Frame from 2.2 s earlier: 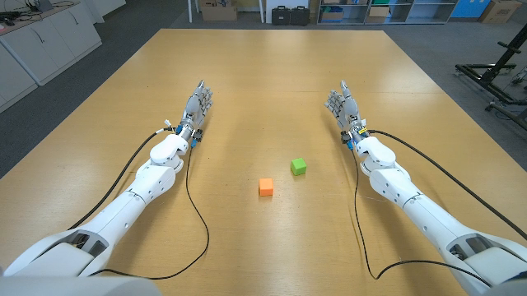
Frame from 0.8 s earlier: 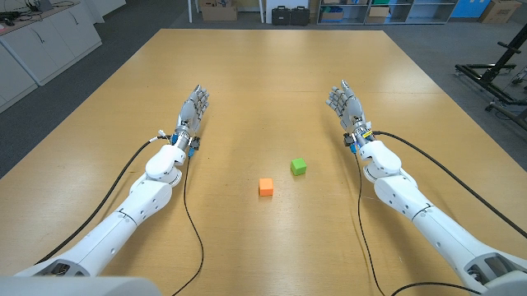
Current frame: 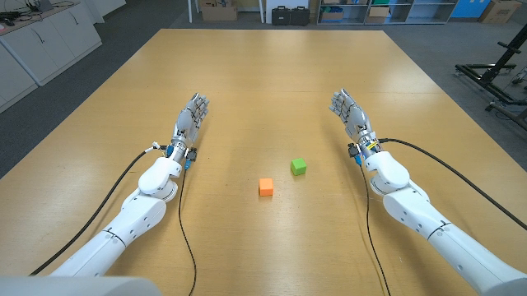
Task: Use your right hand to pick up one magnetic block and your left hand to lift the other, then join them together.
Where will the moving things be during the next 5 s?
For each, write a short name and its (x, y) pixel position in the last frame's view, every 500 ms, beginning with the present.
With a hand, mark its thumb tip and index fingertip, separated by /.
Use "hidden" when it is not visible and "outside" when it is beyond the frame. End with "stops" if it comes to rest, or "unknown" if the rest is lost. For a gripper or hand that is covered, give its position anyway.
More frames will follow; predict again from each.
left robot hand: (198, 94)/(205, 96) (196, 97)/(203, 99) (195, 103)/(203, 103) (194, 105)/(203, 104) (194, 107)/(203, 106) (197, 108)/(206, 106) (200, 109)/(209, 107) (204, 110)/(212, 108) stops
right robot hand: (342, 89)/(335, 93) (336, 95)/(332, 97) (329, 106)/(332, 100) (322, 113)/(328, 103) (315, 121)/(324, 106) (311, 126)/(320, 109) (309, 130)/(318, 110) (308, 135)/(316, 113) (305, 139)/(312, 115) (302, 142)/(307, 118) (302, 145)/(306, 122)

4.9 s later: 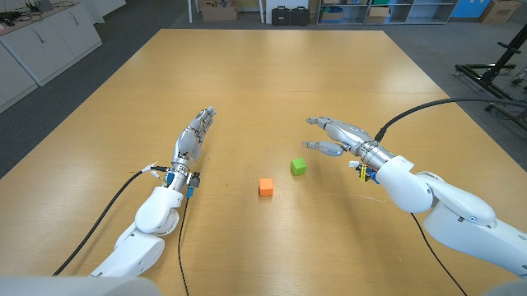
right robot hand: (302, 144)/(306, 120) (302, 148)/(305, 126) (301, 152)/(302, 130) (299, 155)/(298, 133) (297, 158)/(295, 136) (296, 162)/(293, 138) (297, 165)/(292, 142) (298, 167)/(292, 144) (300, 168)/(293, 145) stops

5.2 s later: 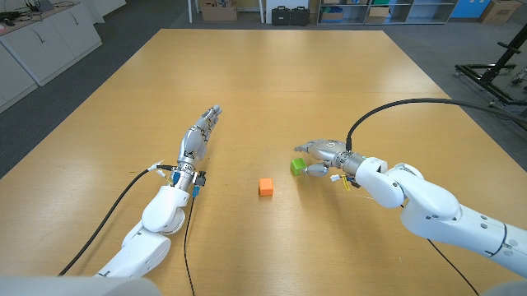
green cube block: (298, 166) (298, 166) (298, 166) (298, 166) (297, 168) (296, 165) (296, 158) (297, 150) (299, 144) (300, 139) (302, 135)
left robot hand: (212, 109)/(218, 106) (212, 111)/(218, 107) (212, 112)/(218, 108) (212, 113)/(217, 109) (212, 113)/(217, 109) (212, 113)/(218, 109) (211, 115)/(217, 111) (212, 118)/(218, 114) (215, 123)/(221, 119) (218, 127)/(223, 123) (221, 131)/(225, 125)
right robot hand: (302, 170)/(294, 149) (302, 172)/(293, 152) (303, 172)/(294, 155) (302, 173)/(295, 158) (301, 174)/(294, 160) (298, 171)/(295, 157) (296, 165)/(297, 150) (296, 158)/(298, 141) (296, 151)/(300, 135) (298, 147)/(302, 131) (299, 143)/(305, 127)

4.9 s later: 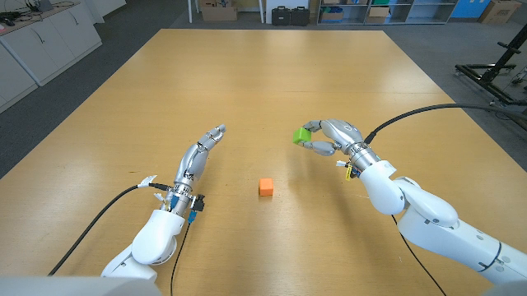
green cube block: (301, 136) (304, 133) (304, 132) (304, 131) (304, 131) (304, 130) (305, 128) stops
left robot hand: (220, 130)/(224, 125) (225, 135)/(228, 127) (230, 139)/(231, 129) (235, 142)/(232, 130) (240, 145)/(235, 129) (247, 150)/(241, 131) (250, 155)/(245, 135) (252, 160)/(248, 138) (251, 162)/(248, 141) (251, 164)/(250, 144) (252, 168)/(253, 150)
right robot hand: (299, 143)/(304, 127) (301, 141)/(306, 125) (301, 139)/(306, 124) (301, 139)/(306, 123) (301, 138)/(306, 122) (301, 137)/(307, 121) (301, 136)/(307, 120) stops

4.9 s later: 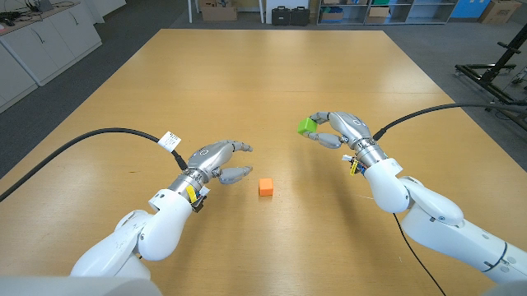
left robot hand: (252, 168)/(253, 150) (254, 170)/(254, 153) (254, 173)/(255, 156) (254, 176)/(256, 158) (254, 179)/(257, 161) (254, 183)/(259, 163) (255, 187)/(261, 166) (256, 191)/(263, 168) (259, 193)/(267, 170) (261, 196)/(269, 173) (263, 198)/(270, 174)

